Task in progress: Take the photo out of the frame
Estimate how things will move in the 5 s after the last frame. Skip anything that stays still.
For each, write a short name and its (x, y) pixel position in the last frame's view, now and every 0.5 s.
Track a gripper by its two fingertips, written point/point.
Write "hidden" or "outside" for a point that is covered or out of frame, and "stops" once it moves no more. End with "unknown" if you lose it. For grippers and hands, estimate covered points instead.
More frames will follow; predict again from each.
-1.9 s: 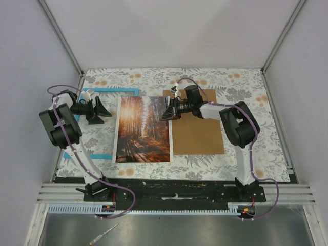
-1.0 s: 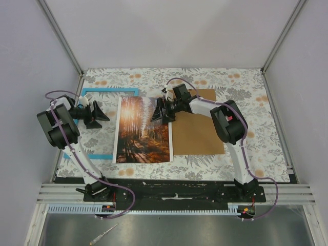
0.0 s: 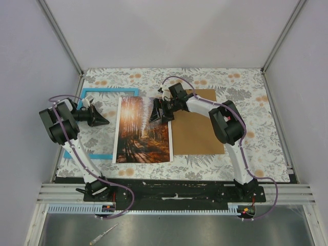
robot's left gripper: (109, 122)/(109, 122) (97, 117)/(97, 117) (87, 123)/(87, 123) (85, 126)/(85, 126) (81, 123)/(81, 123) (72, 125)/(79, 122) (67, 120)/(76, 116) (96, 108)/(106, 109) (118, 102)/(128, 107) (132, 104)/(141, 109) (135, 105)/(144, 111)
robot's right gripper: (150, 122)/(159, 123) (151, 123)/(160, 122) (152, 123)/(162, 121) (154, 123)/(164, 120) (155, 124)/(165, 121) (157, 125)/(167, 121) (169, 118)/(179, 117) (169, 121)/(178, 121) (173, 148)/(180, 147) (174, 162)/(179, 159) (171, 161)/(177, 160)

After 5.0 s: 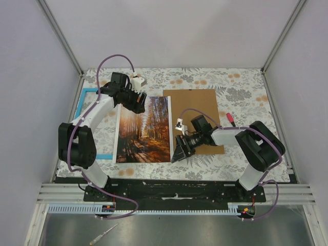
autumn forest photo: (143, 130) (143, 130) (143, 130) (143, 130) (142, 130) (142, 129) (142, 129) (144, 128) (149, 125) (160, 120) (177, 116)
robot's left gripper: (135, 105)/(144, 111) (135, 106)/(144, 112) (135, 110)/(144, 115) (135, 112)/(144, 117) (135, 114)/(144, 120) stops
robot's right gripper: (172, 162)/(178, 160) (168, 160)/(174, 159) (165, 157)/(172, 158) (164, 149)/(171, 150) (161, 140)/(167, 141) (161, 130)/(167, 132) (160, 127)/(164, 128) (164, 126)/(164, 126) (168, 125)/(168, 125) (180, 118)/(180, 118) (198, 116)/(198, 116)

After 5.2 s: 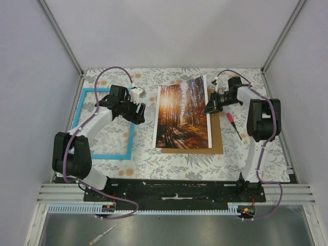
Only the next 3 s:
autumn forest photo: (182, 115) (193, 118) (195, 119) stops
robot's left gripper: (135, 115)/(144, 121) (135, 115)/(144, 121) (134, 115)/(144, 120) (133, 114)/(143, 119) (128, 110)/(140, 116) (104, 105)/(122, 110) (90, 111)/(109, 114)
robot's right gripper: (202, 113)/(202, 113) (212, 116)/(212, 116) (215, 118)/(216, 118) (217, 118)/(222, 119) (222, 109)/(234, 108) (233, 114)/(249, 109) (252, 116)/(275, 115)

